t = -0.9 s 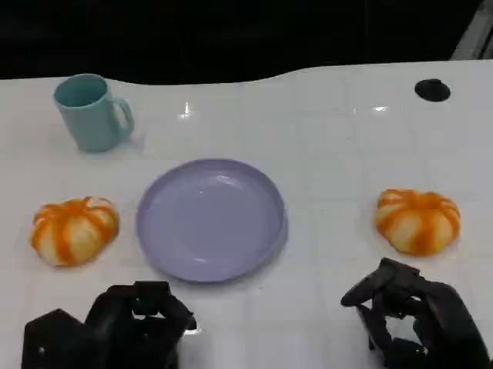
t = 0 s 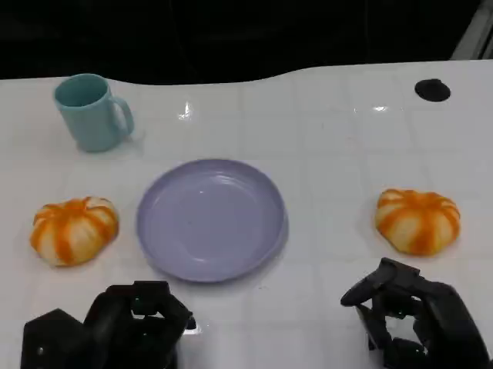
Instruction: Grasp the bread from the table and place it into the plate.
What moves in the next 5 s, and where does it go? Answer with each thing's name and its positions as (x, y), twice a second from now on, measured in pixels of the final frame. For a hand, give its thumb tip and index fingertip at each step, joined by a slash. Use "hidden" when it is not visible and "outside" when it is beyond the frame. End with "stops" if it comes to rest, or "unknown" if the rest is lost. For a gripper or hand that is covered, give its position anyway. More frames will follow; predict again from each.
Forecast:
orange-striped round bread: (418, 221) (418, 221) (418, 221) (418, 222) (419, 222) (419, 218) (418, 214) (421, 217) (400, 200) (326, 178) (261, 191)
right black robot hand: (357, 305)/(343, 302) (369, 292)/(354, 261) (380, 278)/(365, 221) (390, 267)/(375, 188) (394, 263)/(379, 189) (397, 255)/(385, 188) (398, 244)/(388, 191) (401, 250)/(391, 209) (382, 232)/(373, 198) (313, 218)/(301, 183) (254, 233)/(237, 194)

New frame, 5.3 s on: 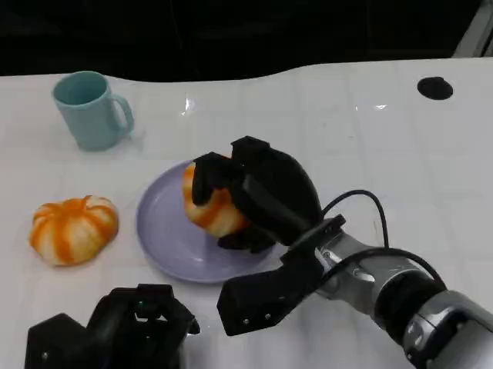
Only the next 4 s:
orange-striped round bread: (223, 198) (218, 210) (215, 220) stops
right black robot hand: (220, 243)/(199, 201) (202, 239)/(176, 181) (194, 237)/(165, 165) (224, 246)/(202, 170) (271, 251)/(254, 199) (316, 272)/(300, 250) (351, 293)/(335, 289) (360, 306)/(345, 302) (359, 308)/(344, 305)

